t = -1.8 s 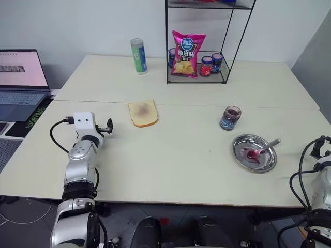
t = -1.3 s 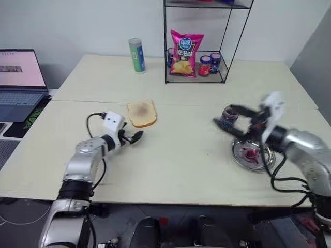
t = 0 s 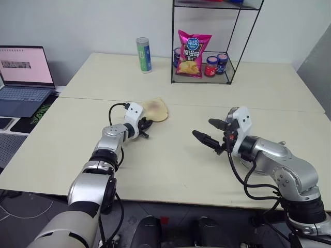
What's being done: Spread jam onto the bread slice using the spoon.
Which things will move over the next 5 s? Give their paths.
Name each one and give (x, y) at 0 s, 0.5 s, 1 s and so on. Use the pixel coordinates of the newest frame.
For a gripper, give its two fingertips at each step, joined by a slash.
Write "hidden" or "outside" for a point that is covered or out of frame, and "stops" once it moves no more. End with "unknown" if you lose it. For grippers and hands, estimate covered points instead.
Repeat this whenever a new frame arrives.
bread slice: (154, 110) (168, 134) (185, 142) (191, 140) (191, 141) (191, 141) (188, 141) stops
metal spoon: (263, 149) (263, 149) (263, 149) (263, 149) (263, 149) (263, 149) (261, 149) (260, 149) (260, 149) (266, 151) (269, 128)
left gripper: (148, 116)/(153, 121) (160, 141)/(163, 146) (174, 148)/(177, 153) (178, 145)/(182, 153) (173, 147)/(176, 164) (200, 141)/(203, 167) (217, 135)/(222, 161) (212, 132)/(219, 156) (210, 131)/(217, 155) (211, 130)/(218, 155) (205, 125)/(212, 148)
right gripper: (192, 132)/(208, 120) (204, 142)/(220, 130) (210, 151)/(225, 138) (212, 153)/(228, 141) (228, 152)/(244, 143) (274, 150)/(281, 152) (275, 137)/(277, 145) (265, 131)/(270, 143) (265, 134)/(269, 142) (271, 135)/(273, 142) (270, 110)/(273, 116)

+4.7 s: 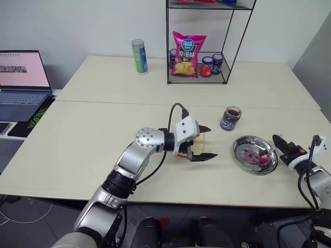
metal spoon: (269, 151) (269, 112) (251, 90) (234, 93) (236, 98) (237, 102) (239, 104) (240, 105) (242, 101) (247, 90) (215, 88)
left gripper: (212, 130)/(218, 154) (200, 121)/(208, 144) (201, 109)/(214, 129) (196, 110)/(209, 130) (194, 111)/(207, 130) (194, 111)/(207, 130) (194, 111)/(207, 130) (194, 111)/(207, 130) (195, 109)/(209, 128) (198, 104)/(212, 124) (174, 115)/(188, 133)
right gripper: (274, 135)/(276, 142) (268, 93)/(270, 99) (252, 70)/(254, 76) (234, 74)/(237, 79) (235, 81)/(238, 86) (238, 88)/(242, 92) (244, 91)/(246, 95) (248, 91)/(251, 96) (253, 87)/(255, 92) (259, 77)/(259, 83) (223, 68)/(224, 73)

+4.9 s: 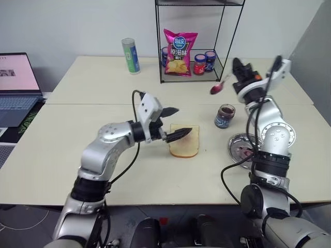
metal spoon: (224, 81) (179, 117) (183, 124) (183, 127) (184, 130) (185, 131) (182, 133) (187, 130) (190, 123) (187, 128) (191, 125)
left gripper: (179, 110)/(192, 128) (154, 135)/(170, 152) (155, 135)/(171, 152) (156, 134)/(171, 151) (157, 133)/(172, 151) (158, 133)/(173, 150) (161, 132)/(175, 150) (161, 133)/(175, 151) (162, 133)/(176, 151) stops
right gripper: (236, 58)/(236, 66) (171, 104)/(175, 102) (169, 111)/(172, 108) (170, 114)/(173, 111) (171, 117)/(174, 114) (173, 118)/(176, 116) (175, 117)/(178, 117) (180, 114)/(183, 114) (184, 106)/(187, 107) (181, 111)/(184, 111) (185, 109)/(188, 109)

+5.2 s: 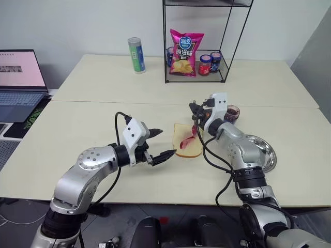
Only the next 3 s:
metal spoon: (194, 120) (186, 126) (184, 128) (185, 132) (210, 133) (240, 137) (269, 141)
left gripper: (163, 131)/(177, 150) (164, 131)/(177, 150) (164, 131)/(177, 150) (164, 132)/(178, 150) (180, 132)/(190, 153) (200, 133)/(206, 157) (220, 134)/(221, 160)
right gripper: (189, 104)/(192, 104) (182, 109)/(184, 111) (180, 111)/(183, 113) (179, 115)/(183, 116) (209, 117)/(212, 119) (244, 121)/(245, 125) (278, 125)/(279, 131)

